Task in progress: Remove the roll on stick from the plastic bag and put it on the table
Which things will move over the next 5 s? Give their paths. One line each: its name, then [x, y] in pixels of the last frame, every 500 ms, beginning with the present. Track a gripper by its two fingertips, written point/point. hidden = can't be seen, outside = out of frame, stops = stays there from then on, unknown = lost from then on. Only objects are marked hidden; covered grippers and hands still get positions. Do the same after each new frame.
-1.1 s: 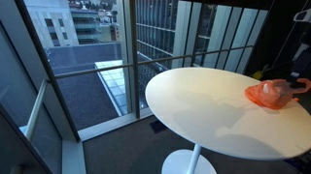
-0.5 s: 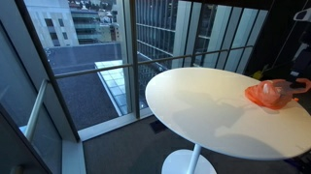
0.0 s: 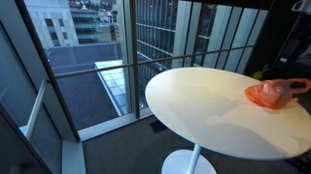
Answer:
white roll-on stick: [264, 94] [264, 94] [264, 94] [264, 94] [264, 94] [264, 94] [264, 94] [266, 92] [269, 88] [272, 83] [273, 74]
gripper: [290, 65]/[280, 68] [284, 63]/[271, 64] [287, 64]/[272, 63] [288, 69]/[270, 69] [290, 77]/[270, 76] [289, 77]/[270, 76] [286, 83]/[267, 82] [280, 85]/[268, 84] [276, 85]/[269, 84] [280, 76]/[273, 75] [282, 66]/[275, 66]

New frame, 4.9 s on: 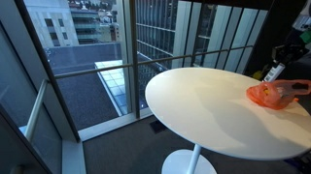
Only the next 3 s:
white roll-on stick: [274, 74] [271, 74] [268, 88] [265, 102] [264, 105] stops
gripper: [282, 68]/[275, 68] [280, 66]/[273, 66] [277, 80]/[270, 80] [273, 94]/[266, 94] [271, 96]/[262, 97] [279, 89]/[263, 91] [299, 81]/[285, 85]

